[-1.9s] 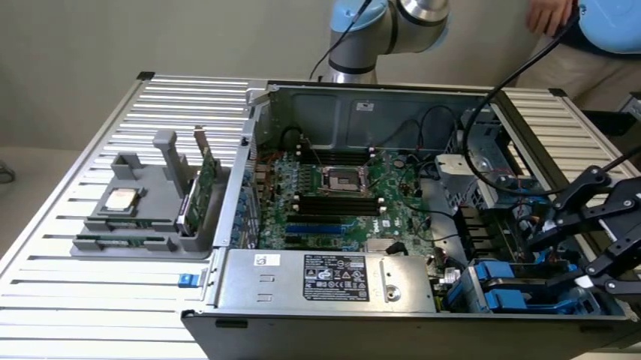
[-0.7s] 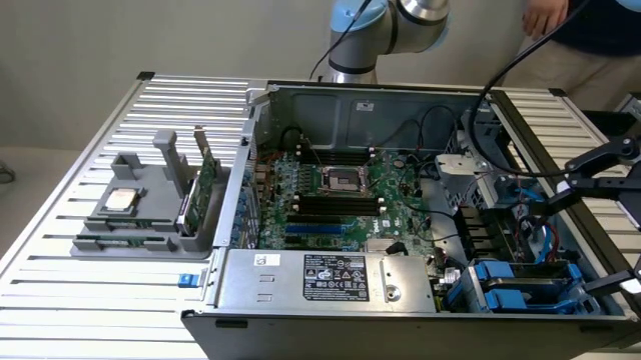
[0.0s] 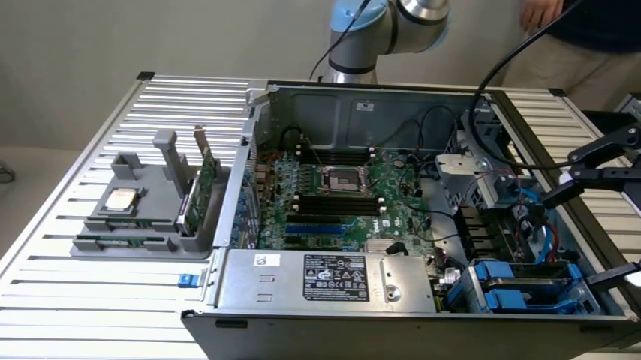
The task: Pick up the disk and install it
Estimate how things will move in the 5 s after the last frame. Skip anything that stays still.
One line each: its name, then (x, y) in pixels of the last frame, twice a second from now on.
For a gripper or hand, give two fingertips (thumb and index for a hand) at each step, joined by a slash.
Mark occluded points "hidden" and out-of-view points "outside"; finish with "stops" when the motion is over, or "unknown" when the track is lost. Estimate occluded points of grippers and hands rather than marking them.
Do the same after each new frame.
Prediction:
human hand on the left: (557, 19)/(545, 32) (552, 25)/(540, 39) (545, 30)/(536, 45) (528, 34)/(523, 51) (487, 44)/(479, 59) (484, 49)/(477, 64) (489, 50)/(482, 66) (507, 48)/(496, 64) (525, 45)/(511, 61) (530, 45)/(515, 61) (531, 46)/(517, 62)
gripper: (590, 279)/(546, 207) (583, 276)/(540, 203) (584, 269)/(540, 195) (572, 267)/(530, 192) (565, 268)/(525, 193) (560, 268)/(521, 194) (543, 266)/(508, 192) (529, 264)/(497, 190) (517, 262)/(488, 189) (503, 256)/(481, 197) (497, 247)/(482, 204)

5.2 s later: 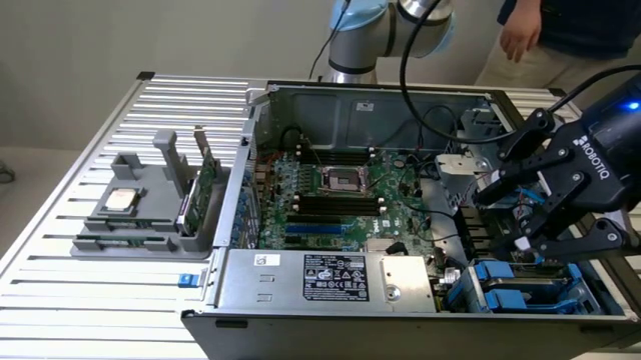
human hand on the left: (532, 47)/(518, 62) (531, 47)/(516, 62) (529, 47)/(515, 61) (528, 47)/(513, 61) (518, 49)/(504, 63) (492, 53)/(480, 68) (448, 60)/(439, 74) outside outside outside outside
human hand on the right: outside outside outside outside outside outside (605, 15)/(613, 26) (571, 36)/(579, 44) (529, 63)/(536, 67) (424, 76)/(432, 80) (303, 86)/(313, 90)
gripper: (498, 246)/(483, 203) (503, 244)/(487, 202) (509, 246)/(493, 203) (510, 247)/(493, 205) (509, 247)/(492, 205) (509, 247)/(492, 205) (509, 247)/(492, 205) (508, 241)/(491, 200) (508, 238)/(491, 199) (513, 238)/(493, 202) (518, 230)/(496, 194)

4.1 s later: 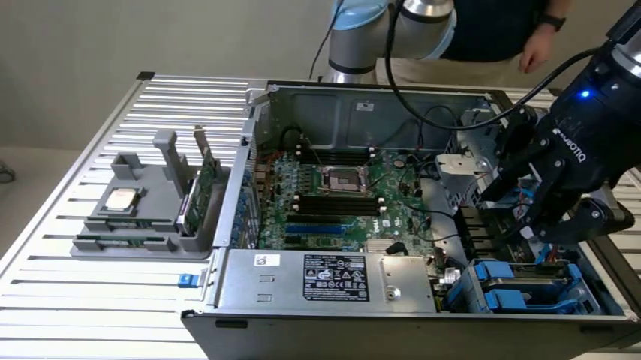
human hand on the right: (521, 68)/(528, 72) (400, 78)/(408, 82) (279, 87)/(289, 91) (158, 97)/(170, 101) (61, 105)/(74, 109) outside outside outside outside outside outside
gripper: (509, 239)/(491, 200) (513, 237)/(493, 200) (519, 229)/(497, 194) (530, 225)/(505, 191) (534, 225)/(508, 191) (539, 224)/(512, 191) (543, 225)/(516, 192) (550, 228)/(522, 195) (555, 231)/(526, 199) (554, 229)/(524, 198) (550, 228)/(522, 197)

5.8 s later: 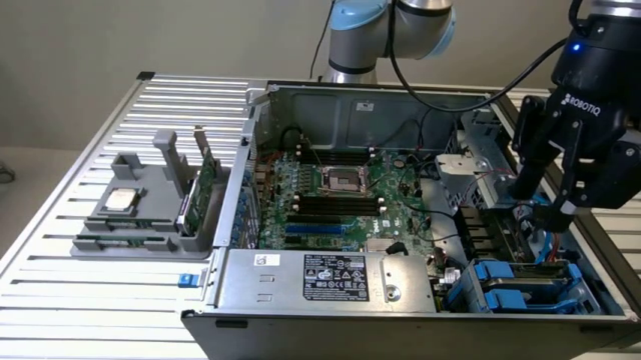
gripper: (553, 228)/(523, 199) (556, 230)/(525, 202) (557, 231)/(526, 202) (558, 231)/(528, 203) (559, 233)/(529, 205) (560, 234)/(531, 206) (561, 235)/(532, 207) (562, 235)/(533, 207) (554, 231)/(538, 214) (548, 225)/(543, 220) (547, 225)/(544, 221)

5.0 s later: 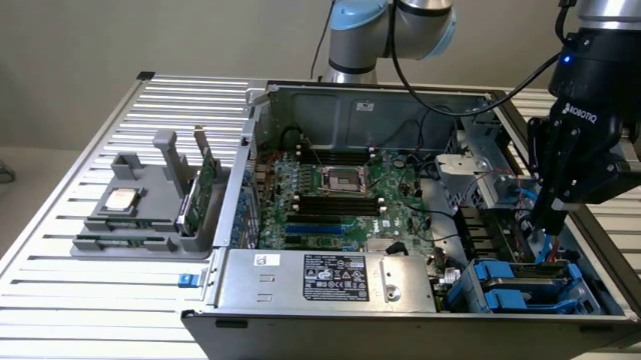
gripper: (547, 225)/(544, 221) (546, 231)/(543, 227) (546, 238)/(542, 234) (541, 236)/(537, 232) (537, 236)/(534, 232) (536, 243)/(534, 238) (537, 251)/(534, 246) (536, 256)/(533, 251) (533, 259)/(530, 254) stops

